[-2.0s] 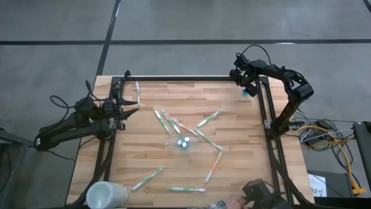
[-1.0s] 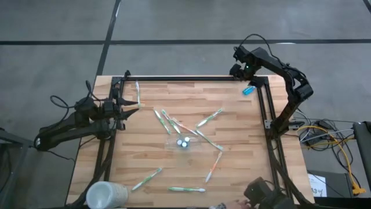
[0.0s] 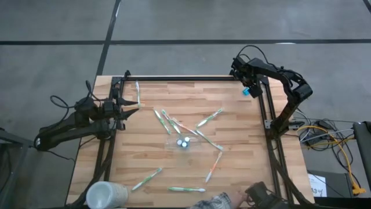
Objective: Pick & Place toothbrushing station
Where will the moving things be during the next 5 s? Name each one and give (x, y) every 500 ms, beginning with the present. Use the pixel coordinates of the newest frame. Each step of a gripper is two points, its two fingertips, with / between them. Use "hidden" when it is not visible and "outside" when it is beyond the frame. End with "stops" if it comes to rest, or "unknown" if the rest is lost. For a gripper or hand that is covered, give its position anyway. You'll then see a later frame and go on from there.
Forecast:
small blue mouthwash bottle: (248, 91) (248, 91) (246, 92) (246, 92) (246, 91) (246, 91) (246, 91) (245, 91) (245, 90) (243, 90) (234, 92)
robot's right gripper: (246, 85)/(249, 90) (247, 88)/(251, 93) (244, 90)/(247, 96) (244, 90)/(246, 96) (243, 88)/(246, 94) (243, 88)/(246, 94) (243, 88)/(246, 94) (243, 89)/(246, 95) (243, 90)/(245, 94) (240, 89)/(242, 93) (231, 90)/(233, 95)

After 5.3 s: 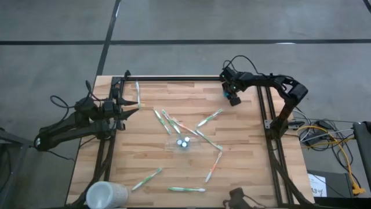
small blue mouthwash bottle: (228, 93) (218, 98) (211, 106) (208, 117) (210, 130) hidden hidden hidden hidden hidden (225, 159)
green wrapped toothbrush: (209, 140) (209, 140) (209, 140) (209, 140) (209, 140) (210, 143) (210, 148) (210, 154) stops
orange wrapped toothbrush: (214, 167) (214, 167) (214, 167) (214, 167) (214, 167) (212, 171) (209, 177) (206, 183) stops
green wrapped toothbrush: (187, 189) (187, 189) (187, 189) (187, 189) (187, 189) (186, 191) (186, 194) (185, 197) stops
robot's right gripper: (223, 91)/(225, 96) (214, 97)/(216, 101) (207, 104)/(210, 108) (205, 114)/(208, 118) (205, 128)/(209, 132) (210, 145)/(216, 146) (216, 157)/(221, 154) (221, 161)/(224, 156) (221, 159)/(224, 155) (226, 161)/(228, 156) (231, 164)/(233, 159)

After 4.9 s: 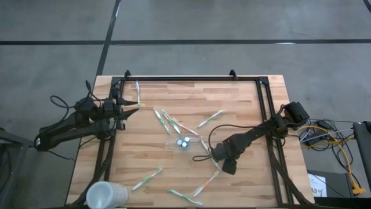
robot's right gripper: (230, 163)/(232, 157) (233, 167)/(235, 162) (234, 166)/(235, 161) (232, 167)/(235, 160) (232, 168)/(235, 160) (228, 170)/(233, 160) (218, 160)/(223, 149) stops

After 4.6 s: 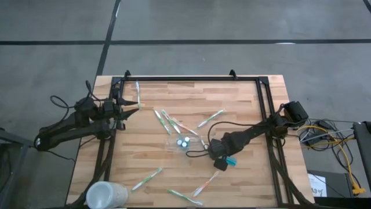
small blue mouthwash bottle: (229, 160) (229, 160) (229, 160) (230, 159) (230, 159) (222, 156) (204, 146) (186, 137) (181, 135) (181, 136) (181, 138)
robot's right gripper: (218, 161)/(222, 149) (219, 161)/(223, 149) (220, 159)/(223, 151) (222, 158)/(224, 154) (221, 157)/(223, 154) (214, 154)/(215, 151) (192, 141)/(193, 137) (178, 131)/(179, 128) (176, 129)/(178, 126) (177, 130)/(179, 128) (177, 135)/(178, 132)

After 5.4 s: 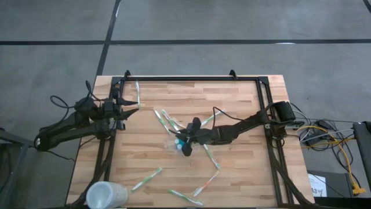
robot's right gripper: (176, 136)/(177, 133) (180, 137)/(182, 133) (175, 134)/(177, 129) (175, 127)/(178, 121) (182, 121)/(185, 115) (203, 129)/(207, 124) (216, 138)/(222, 133) (224, 155)/(230, 151) (217, 164)/(222, 159) (217, 168)/(222, 164) (216, 172)/(220, 167)

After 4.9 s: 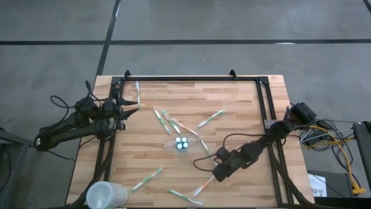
robot's right gripper: (216, 172)/(220, 168) (214, 170)/(219, 166) (215, 170)/(219, 166) (216, 170)/(220, 167) (218, 168)/(220, 167) (216, 164)/(216, 164) (214, 164)/(214, 164) (221, 170)/(222, 170) (224, 174)/(224, 174) (221, 171)/(221, 171) (215, 164)/(215, 164)

